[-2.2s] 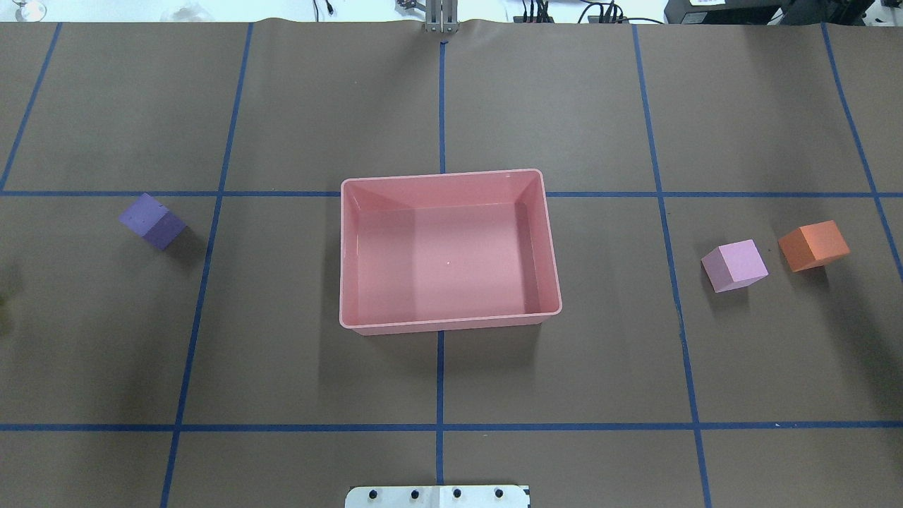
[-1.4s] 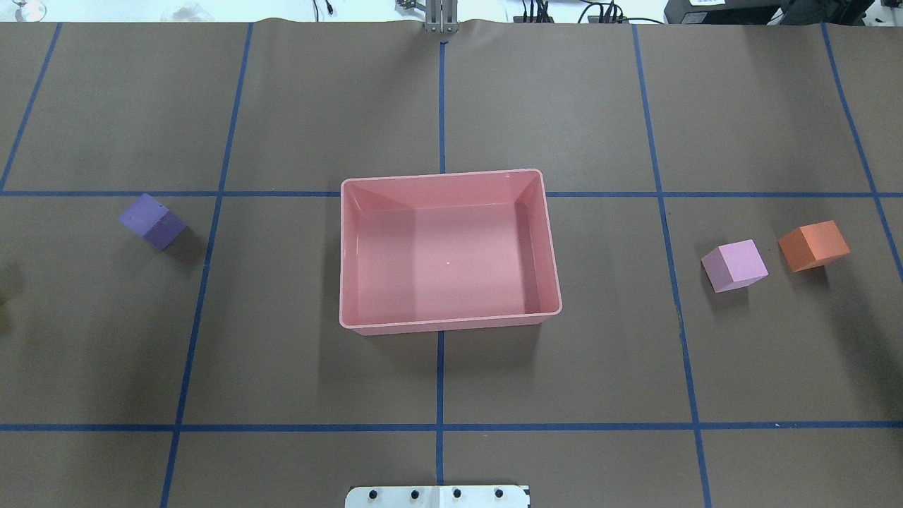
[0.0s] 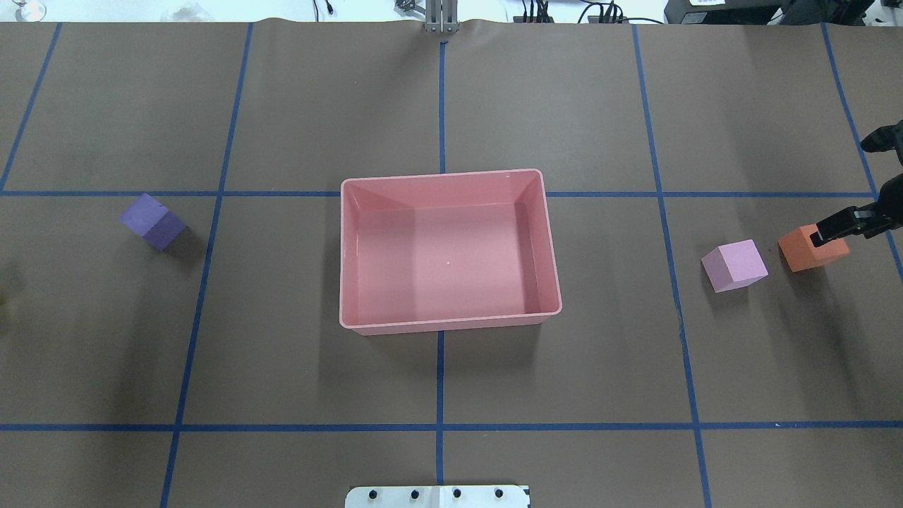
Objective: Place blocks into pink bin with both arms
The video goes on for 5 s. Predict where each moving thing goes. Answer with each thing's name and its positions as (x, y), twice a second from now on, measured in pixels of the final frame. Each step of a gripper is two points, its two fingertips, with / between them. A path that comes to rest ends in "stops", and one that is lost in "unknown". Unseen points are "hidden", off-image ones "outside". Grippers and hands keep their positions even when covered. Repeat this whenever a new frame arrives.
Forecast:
orange block: (814, 246) (814, 246) (814, 246) (796, 225) (760, 187) (680, 177) (565, 192) (506, 219) (494, 233) stops
robot's left gripper: outside outside outside outside outside (36, 194)/(84, 177) (92, 213)/(137, 187) (106, 233)/(151, 205) (132, 239)/(176, 209) (145, 236)/(188, 207) (138, 237)/(181, 208)
robot's right gripper: (810, 243)/(857, 235) (793, 248)/(838, 239) (790, 249)/(832, 240) (789, 241)/(820, 234) (749, 183)/(784, 181) (635, 170)/(672, 176) (510, 189)/(548, 199) (475, 217)/(512, 226) (468, 223)/(510, 232) stops

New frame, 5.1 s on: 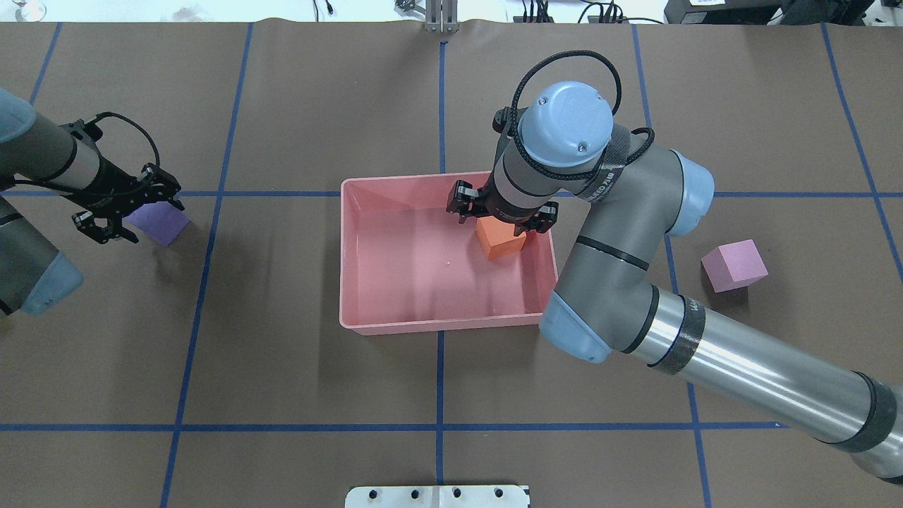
purple block: (157, 219) (186, 194) (215, 169) (316, 176) (388, 229) (403, 258) (405, 262) (405, 262) (405, 254) stops
pink block: (735, 265) (735, 265) (735, 265) (735, 265) (735, 265) (735, 265) (735, 265) (735, 265) (736, 266) (720, 242) (634, 193)
robot's left gripper: (138, 237)/(180, 208) (148, 229)/(177, 209) (199, 187)/(226, 163) (309, 171)/(339, 144) (377, 244)/(407, 221) (386, 267)/(416, 246) (387, 269)/(417, 248) (387, 270)/(417, 249) (379, 271)/(425, 238) (334, 231)/(384, 196) (132, 224)/(193, 213)
robot's right gripper: (462, 221)/(511, 232) (484, 202)/(537, 218) (597, 181)/(650, 198) (695, 191)/(750, 198) (721, 216)/(775, 215) (702, 237)/(751, 233) (705, 251)/(752, 241) (705, 260)/(751, 249) (709, 268)/(748, 258) (711, 259)/(740, 252) (616, 178)/(650, 182)

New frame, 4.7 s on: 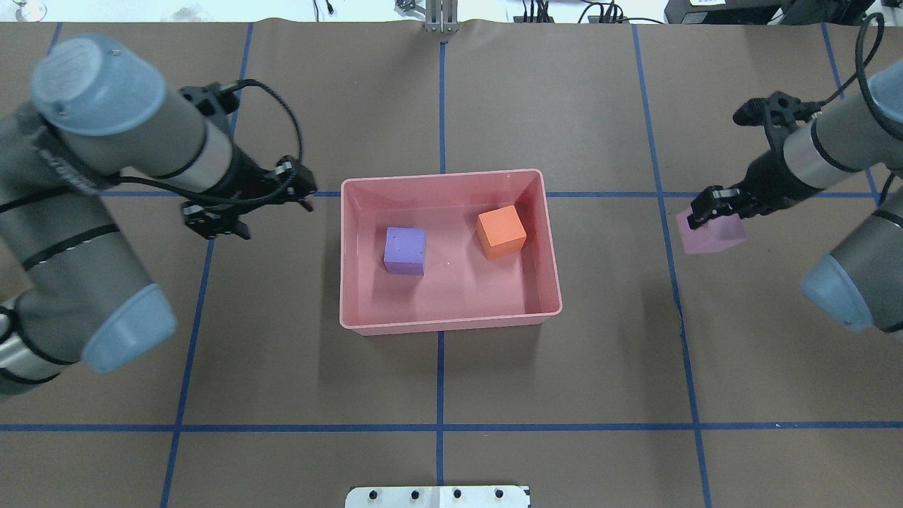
pink block: (711, 229) (589, 191) (485, 249) (473, 273) (461, 277) (453, 272) stops
yellow block: hidden hidden hidden hidden hidden hidden hidden hidden hidden (61, 223) (131, 195)
robot's left gripper: (260, 230)/(316, 204) (68, 214)/(129, 208) outside/(30, 192) outside/(2, 216) outside outside outside outside outside outside/(26, 245) (180, 181)/(202, 154)
robot's right gripper: (687, 227)/(717, 224) (560, 177)/(596, 184) (464, 238)/(500, 245) (451, 272)/(486, 278) (444, 258)/(501, 268) (447, 245)/(504, 255) (446, 233)/(505, 245) (470, 175)/(529, 195) (510, 147)/(569, 171) (588, 125)/(645, 154) (684, 123)/(740, 143)

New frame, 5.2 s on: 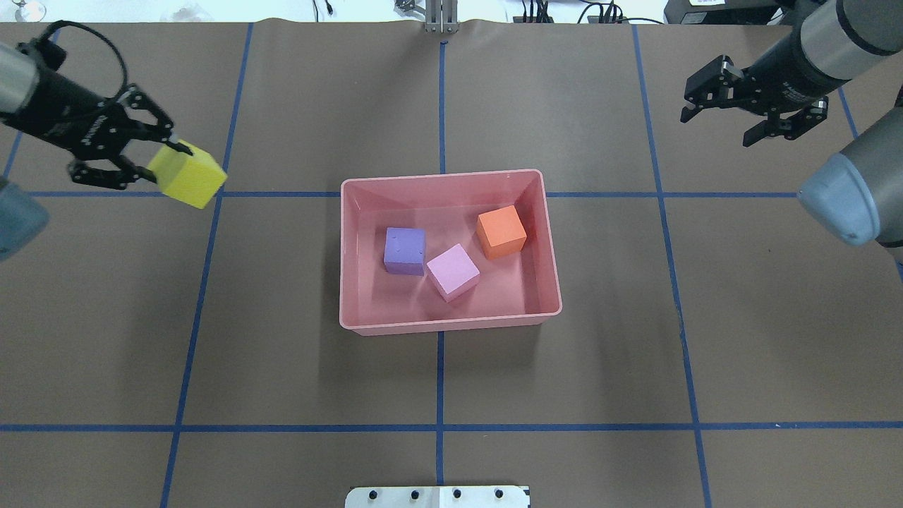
yellow block: (186, 174) (319, 239) (407, 287) (409, 296) stops
robot's left gripper: (277, 185)/(300, 157) (383, 266)/(407, 243) (386, 294)/(410, 273) (357, 274)/(408, 242) (214, 246)/(272, 237) outside/(43, 205) outside outside outside stops
robot's right gripper: (699, 129)/(756, 146) (701, 129)/(757, 146) (701, 130)/(757, 147) (713, 140)/(769, 154) (795, 142)/(851, 151) (898, 166)/outside outside outside outside stops

